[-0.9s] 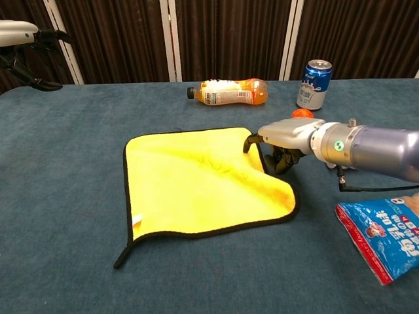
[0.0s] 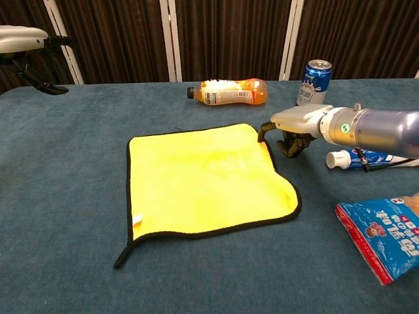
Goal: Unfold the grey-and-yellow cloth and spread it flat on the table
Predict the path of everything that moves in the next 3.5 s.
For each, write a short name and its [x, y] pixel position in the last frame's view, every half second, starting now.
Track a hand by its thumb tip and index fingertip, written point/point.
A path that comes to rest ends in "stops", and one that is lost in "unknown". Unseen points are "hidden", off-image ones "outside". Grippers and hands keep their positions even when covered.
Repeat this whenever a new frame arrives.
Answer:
left robot hand: [68, 90]/[79, 46] [75, 88]/[86, 43] [103, 116]/[124, 71] [140, 135]/[172, 92] [138, 165]/[172, 128] [133, 177]/[163, 142] [126, 170]/[155, 137] [118, 154]/[143, 124]
right robot hand: [278, 142]/[259, 141] [277, 129]/[256, 124] [269, 112]/[242, 96] [376, 63]/[390, 14] outside outside outside outside

